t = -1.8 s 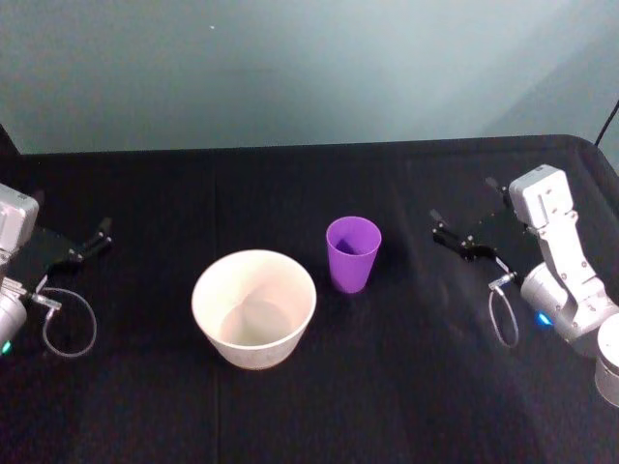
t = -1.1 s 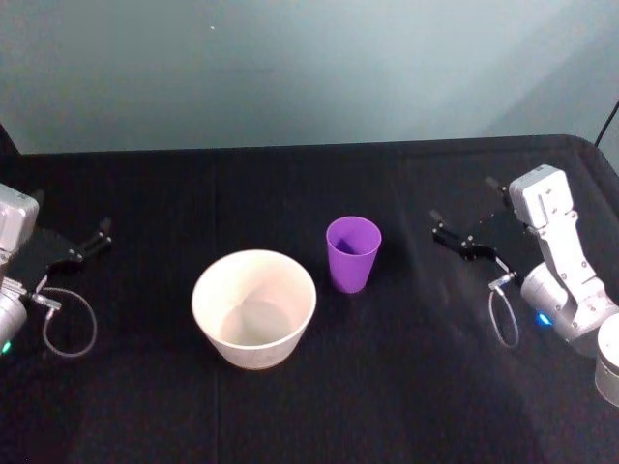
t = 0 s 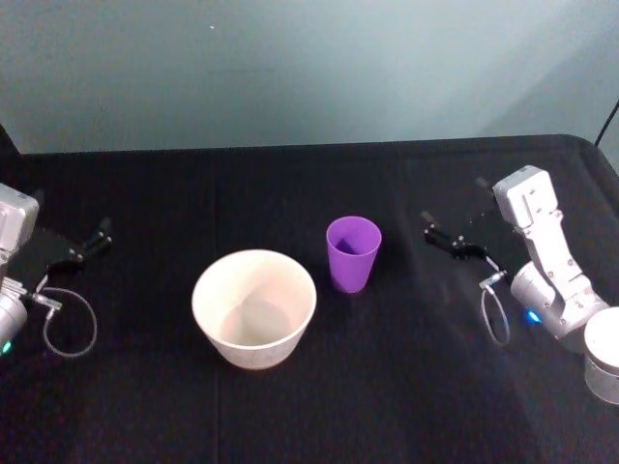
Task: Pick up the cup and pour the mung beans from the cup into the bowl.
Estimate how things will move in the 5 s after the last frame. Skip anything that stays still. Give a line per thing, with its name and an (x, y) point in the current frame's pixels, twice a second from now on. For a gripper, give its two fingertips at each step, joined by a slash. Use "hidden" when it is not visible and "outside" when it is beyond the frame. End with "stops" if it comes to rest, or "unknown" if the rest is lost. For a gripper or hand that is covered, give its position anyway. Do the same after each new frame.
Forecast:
purple plastic cup: (352, 253) (352, 253) (352, 253) (352, 253) (352, 253) (352, 253) (352, 253) (352, 253) (351, 252) (351, 251) (376, 207)
robot's right gripper: (427, 220)/(478, 187) (396, 243)/(441, 210) (379, 269)/(417, 233) (358, 273)/(394, 235) (341, 272)/(376, 235) (329, 265)/(364, 229) (326, 263)/(362, 228) (329, 259)/(358, 230) (330, 257)/(356, 231) (330, 257)/(356, 230) (353, 206)/(382, 182)

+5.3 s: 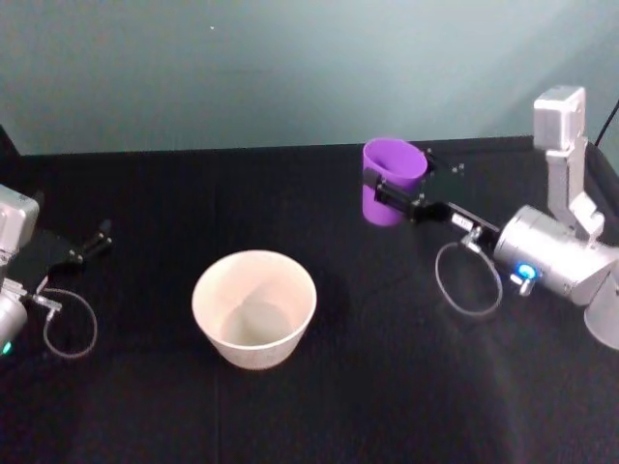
purple plastic cup: (391, 180) (403, 144) (401, 134) stops
robot's right gripper: (365, 180)/(396, 157) (377, 143)/(409, 120) (374, 135)/(408, 110) stops

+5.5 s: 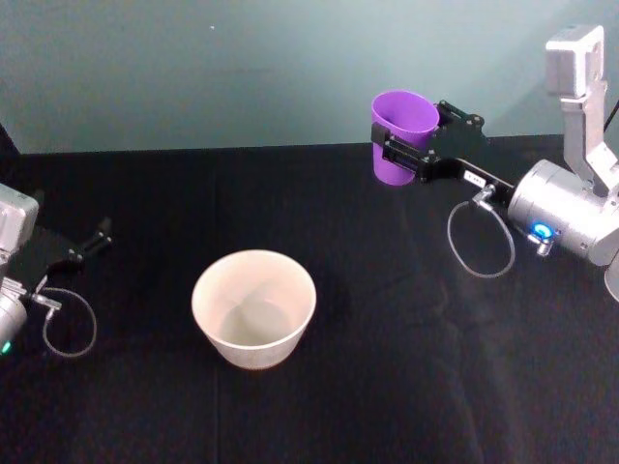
purple plastic cup: (401, 136) (401, 136) (401, 136) (401, 136) (401, 136) (401, 136) (401, 136) (401, 136) (401, 136) (369, 142) (337, 147)
robot's right gripper: (374, 136)/(408, 111) (374, 136)/(408, 111) (374, 136)/(408, 111) (374, 136)/(408, 111) (374, 136)/(408, 111) (374, 136)/(408, 111) (374, 136)/(408, 111) (374, 136)/(408, 111) (374, 136)/(408, 111) (374, 136)/(408, 111) (323, 134)/(355, 110)

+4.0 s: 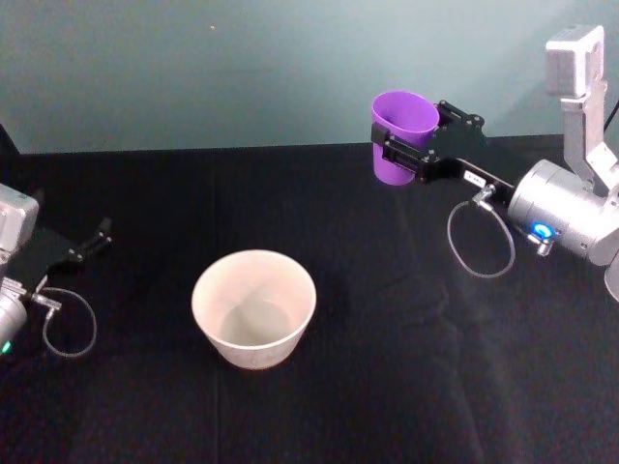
purple plastic cup: (401, 136) (369, 142) (337, 147) (312, 165) (304, 182) (299, 188) (296, 195) (298, 197) (301, 197) (299, 203) (295, 211)
mung beans: hidden hidden hidden (318, 187) (312, 192) (305, 199) (302, 202) (302, 202) (302, 203) (299, 212) (294, 223)
robot's right gripper: (374, 136)/(408, 111) (374, 136)/(408, 111) (323, 134)/(355, 110) (291, 181)/(320, 144) (288, 203)/(311, 160) (283, 211)/(302, 165) (282, 220)/(297, 174) (286, 219)/(295, 174) (288, 220)/(290, 179) (287, 228)/(285, 190) (283, 236)/(278, 200)

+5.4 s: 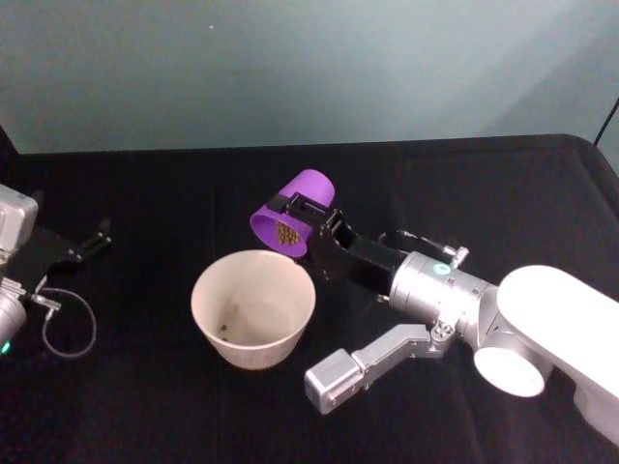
purple plastic cup: (293, 214) (293, 216) (289, 213) (290, 208) (298, 196) (325, 168) (347, 171) (349, 190) (349, 192) (351, 195) (349, 221)
mung beans: (291, 228) (280, 247) (258, 312) (254, 321) stops
robot's right gripper: (283, 238)/(276, 204) (284, 240)/(273, 211) (281, 237)/(269, 213) (283, 232)/(268, 213) (284, 218)/(274, 194) (309, 185)/(328, 141) (327, 179)/(355, 147) (329, 196)/(355, 173) (329, 196)/(355, 173) (331, 196)/(357, 171) (331, 224)/(355, 199)

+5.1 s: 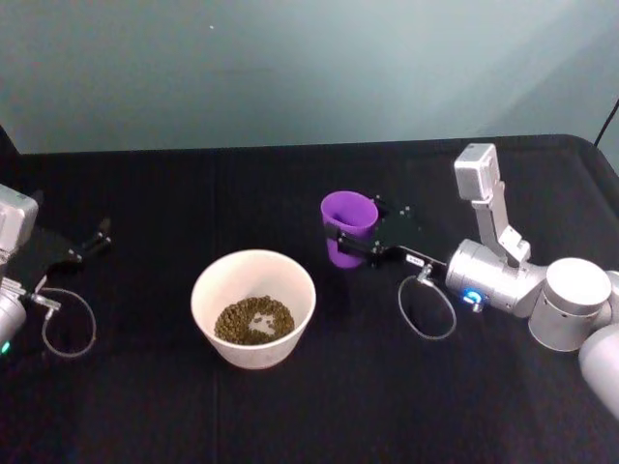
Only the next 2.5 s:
purple plastic cup: (348, 227) (346, 235) (344, 242) (344, 246) stops
robot's right gripper: (330, 230)/(353, 205) (324, 251)/(344, 222) (323, 253)/(347, 219) (326, 242)/(356, 203) (374, 189)/(417, 163) (438, 167)/(497, 155)

